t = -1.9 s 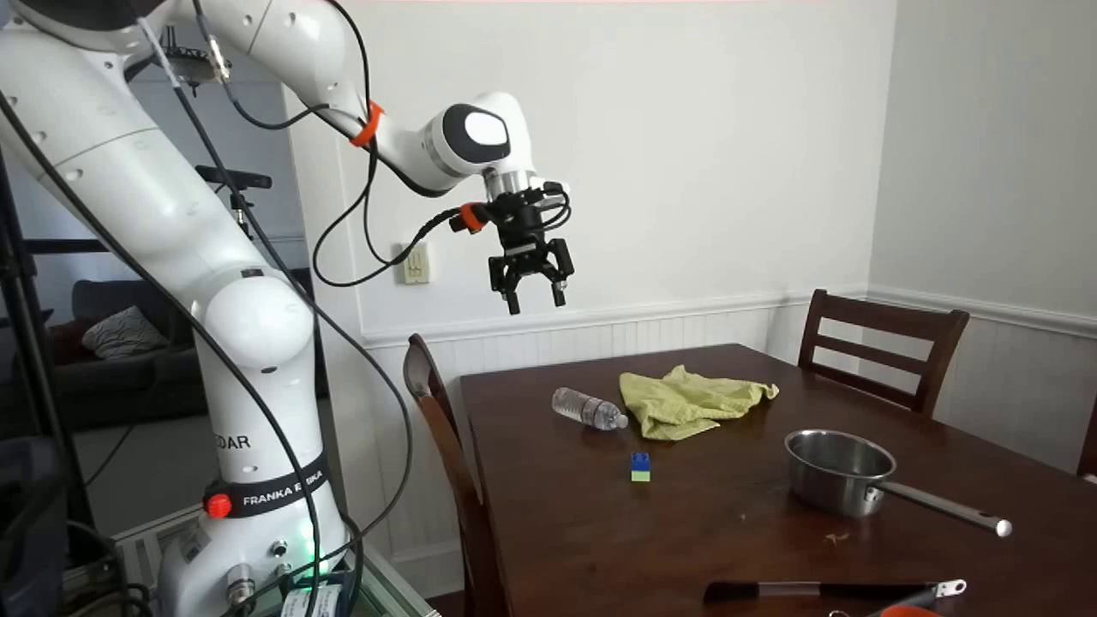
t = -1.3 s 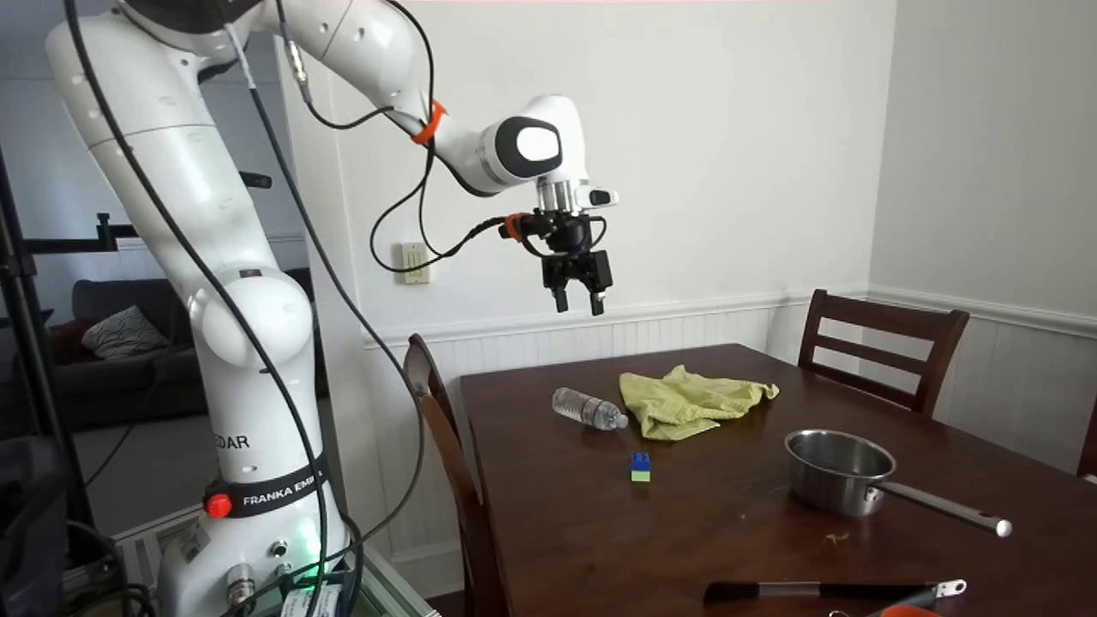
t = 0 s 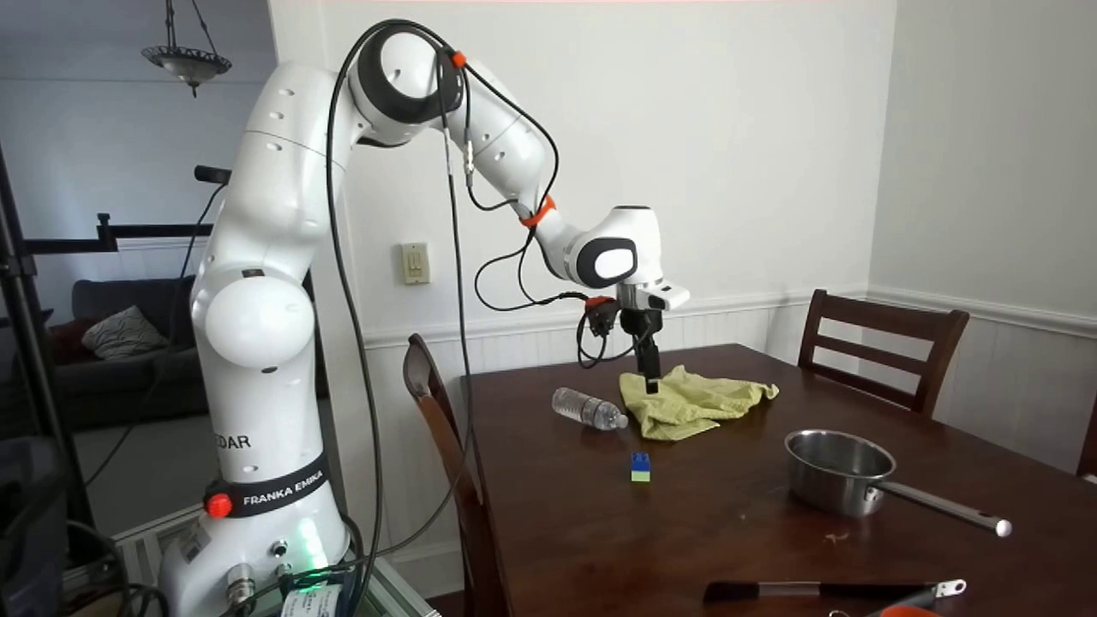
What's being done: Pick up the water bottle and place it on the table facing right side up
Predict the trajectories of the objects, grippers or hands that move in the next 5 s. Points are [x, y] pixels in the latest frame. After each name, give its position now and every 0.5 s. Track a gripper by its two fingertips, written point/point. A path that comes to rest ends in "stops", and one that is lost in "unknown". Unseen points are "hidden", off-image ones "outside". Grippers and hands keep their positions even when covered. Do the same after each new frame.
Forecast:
gripper: [653, 392]/[645, 373] [641, 403]/[647, 378] [619, 414]/[637, 390] [623, 424]/[649, 407] [609, 429]/[635, 414] [593, 418]/[616, 405] [607, 434]/[627, 421] [618, 435]/[635, 421] [618, 433]/[632, 422] stops

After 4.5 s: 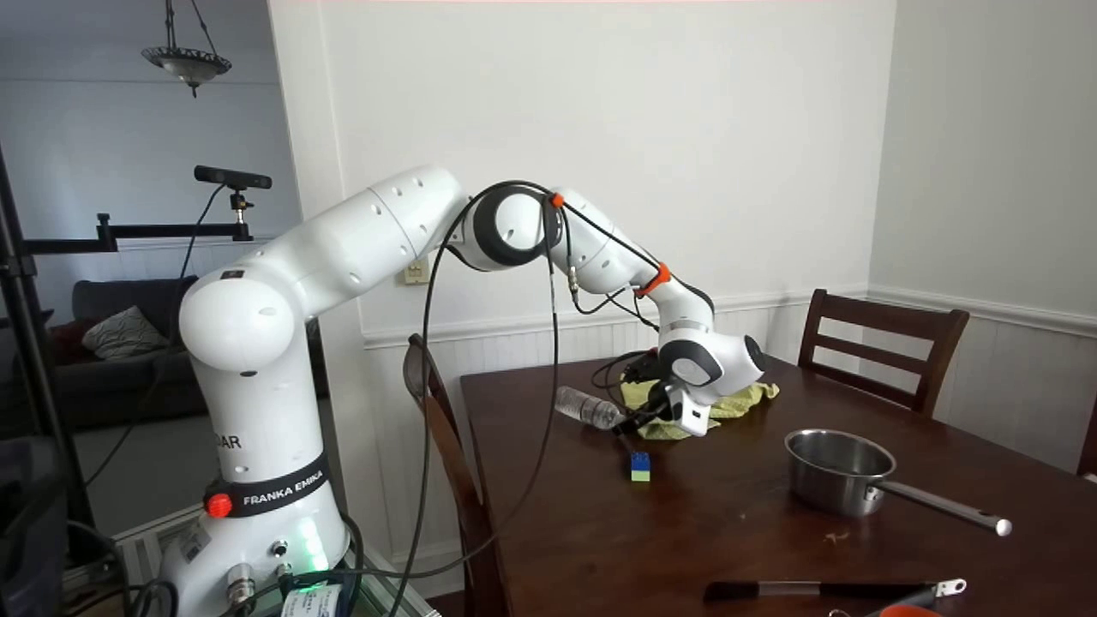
clear plastic water bottle: [590, 410] [590, 410] [590, 410] [589, 410] [587, 410] [585, 410] [584, 410] [581, 404] [582, 384] [591, 362] [608, 373]
gripper: [614, 434]/[625, 426] [612, 433]/[624, 424] [615, 428]/[627, 418] [615, 432]/[624, 426] [621, 432]/[628, 427] [612, 427]/[627, 416] [617, 426]/[624, 421] [615, 421]/[621, 416] [599, 358]/[603, 354] [596, 322]/[599, 318] [605, 334]/[609, 330]

